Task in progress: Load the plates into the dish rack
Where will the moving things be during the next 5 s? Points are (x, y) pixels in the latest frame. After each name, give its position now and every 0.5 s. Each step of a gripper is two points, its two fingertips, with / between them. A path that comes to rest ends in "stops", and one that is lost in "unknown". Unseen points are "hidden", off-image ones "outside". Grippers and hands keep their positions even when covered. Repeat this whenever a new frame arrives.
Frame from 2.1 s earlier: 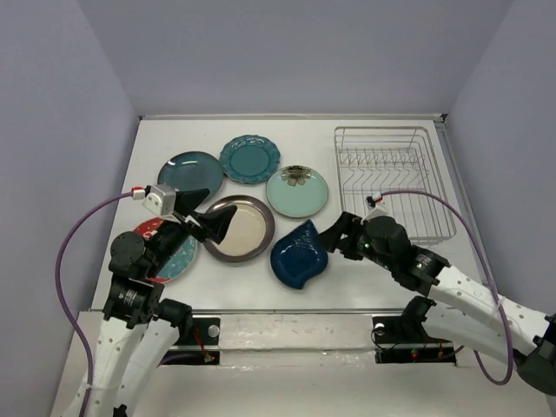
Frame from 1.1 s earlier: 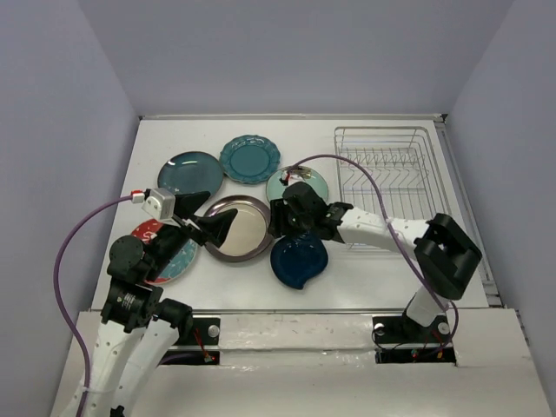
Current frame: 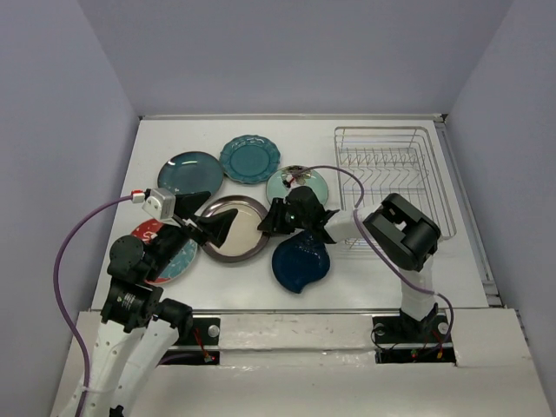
cream plate with brown rim: (235, 228) (234, 229) (277, 182) (407, 149) (438, 144) (428, 149) (420, 155) stops
navy shell-shaped plate: (301, 260) (301, 260) (301, 260) (301, 260) (301, 260) (301, 260) (301, 260) (301, 260) (301, 260) (314, 259) (314, 259)
robot's left gripper: (211, 192)/(236, 207) (211, 192)/(236, 207) (210, 195)/(235, 213) (219, 206)/(240, 231) (222, 211)/(242, 238) (223, 211)/(243, 237) (223, 209)/(244, 233) (256, 223)/(277, 232) (257, 257)/(270, 256) (268, 254)/(281, 253) (278, 257)/(292, 255)
robot's right gripper: (258, 228)/(264, 229) (261, 223)/(262, 223) (308, 177)/(308, 177) (446, 144)/(446, 144) (465, 141)/(465, 142) (451, 144)/(452, 144) (438, 148)/(446, 149) (434, 131)/(463, 143) (394, 159)/(418, 168) (365, 196)/(385, 201) (360, 196)/(380, 200)

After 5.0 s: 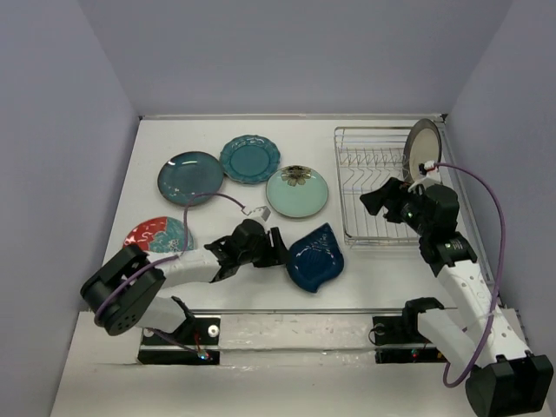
navy shell-shaped plate: (314, 259) (297, 244) (269, 220) (282, 220) (293, 219) (367, 152) (409, 150) (405, 152) (403, 151) (411, 147) (404, 156)
robot's left gripper: (278, 257)/(292, 255) (291, 250)/(291, 250) (243, 222)/(243, 222) (259, 221)/(259, 221) (250, 207)/(271, 210) (232, 209)/(256, 217) (230, 212)/(253, 222) stops
robot's right gripper: (360, 196)/(380, 200) (354, 203)/(373, 206) (322, 221)/(339, 218) (297, 224)/(314, 221) (312, 208)/(314, 208) (399, 149)/(402, 149) (430, 144)/(434, 144) (412, 143)/(415, 142) (409, 144)/(411, 142) (427, 141)/(430, 140) (414, 150)/(417, 149)

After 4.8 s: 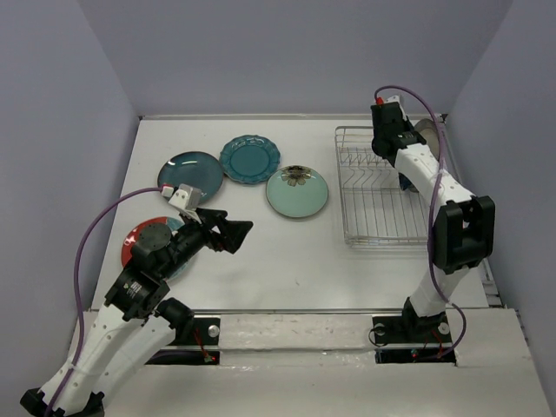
mint green flower plate: (297, 191) (297, 191) (297, 191) (297, 191) (297, 191) (299, 190) (291, 203) (274, 203) (276, 210) (284, 213) (322, 180)
robot's left gripper: (228, 212)/(252, 222) (228, 212)/(253, 220) (222, 214)/(248, 214) (245, 219)/(267, 213) (256, 207)/(274, 200) (271, 196)/(276, 194) (266, 203)/(266, 203) (245, 210)/(245, 210) (244, 206)/(244, 206) (248, 209)/(249, 209) (228, 183)/(250, 182)
robot's right gripper: (417, 147)/(420, 146) (406, 153)/(410, 152) (393, 145)/(425, 146) (368, 173)/(393, 178) (357, 199)/(369, 199) (351, 206)/(362, 206) (345, 209)/(357, 208) (311, 224)/(325, 223) (300, 219)/(314, 219) (303, 214)/(303, 214) (334, 189)/(335, 189)

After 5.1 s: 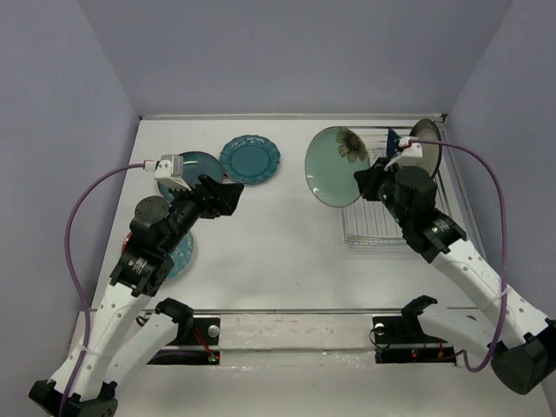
mint green flower plate: (337, 167) (391, 149) (392, 153) (389, 155) stops
red and teal patterned plate: (158, 250) (158, 250) (158, 250) (158, 250) (158, 250) (158, 250) (158, 250) (158, 250) (161, 251) (196, 242) (259, 208)
robot's left gripper: (216, 184)/(241, 184) (205, 194)/(233, 196) (205, 194)/(233, 197) (205, 194)/(233, 197) (207, 194)/(235, 197) (186, 191)/(214, 187) (170, 192)/(199, 184) (171, 192)/(200, 185) stops
robot's right gripper: (358, 171)/(360, 171) (405, 152)/(407, 152) (412, 151)/(414, 151) (400, 159)/(402, 159) (390, 146)/(414, 150) (291, 173)/(300, 173) (197, 232)/(206, 229) (183, 247)/(193, 247) (185, 250)/(187, 250) (215, 249)/(215, 249) (309, 166)/(310, 166)

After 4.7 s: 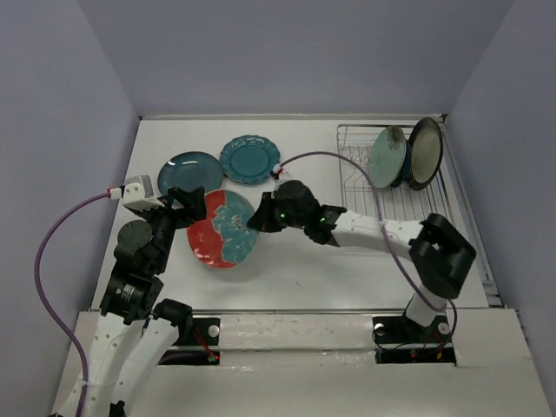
red and teal patterned plate: (222, 228) (292, 189) (363, 150) (382, 139) (384, 142) (380, 149) (375, 155) stops
robot's left gripper: (173, 193)/(202, 186) (176, 193)/(204, 187) (178, 192)/(206, 188) (179, 192)/(208, 188) (181, 192)/(209, 188) (182, 192)/(210, 188) (189, 191)/(216, 186) (192, 208)/(212, 192) (180, 219)/(187, 197) (177, 204)/(180, 187) (179, 196)/(179, 196)
robot's right gripper: (249, 220)/(250, 220) (363, 140)/(365, 140) (400, 139)/(401, 139) (401, 139)/(403, 139) (409, 137)/(410, 137) (391, 152)/(393, 152) (376, 151)/(400, 156) (367, 160)/(393, 166) (360, 170)/(385, 173) (356, 172)/(379, 174) (353, 172)/(374, 174)

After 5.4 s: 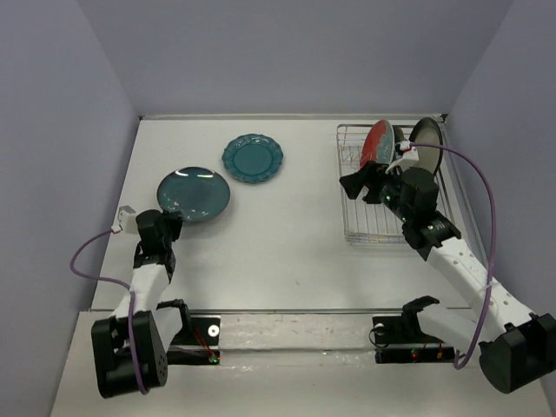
smooth dark teal round plate: (194, 195) (226, 203) (263, 218) (267, 224) (318, 173) (368, 142) (370, 145) (370, 143) (378, 136) (373, 147) (367, 156)
robot's left gripper: (177, 212)/(177, 212) (208, 215)/(208, 214) (231, 216)/(231, 216) (236, 210)/(248, 208) (217, 194)/(239, 198) (221, 199)/(244, 206) (222, 201)/(245, 207) (219, 203)/(243, 205) (216, 202)/(240, 203) stops
robot's right gripper: (340, 179)/(361, 179) (299, 197)/(315, 195) (280, 211)/(296, 210) (279, 211)/(284, 210) (336, 165)/(337, 165) (398, 125)/(400, 125) (392, 131)/(393, 131) (378, 146)/(379, 146) (401, 124)/(402, 124) (389, 141)/(391, 141) (377, 147)/(390, 148)

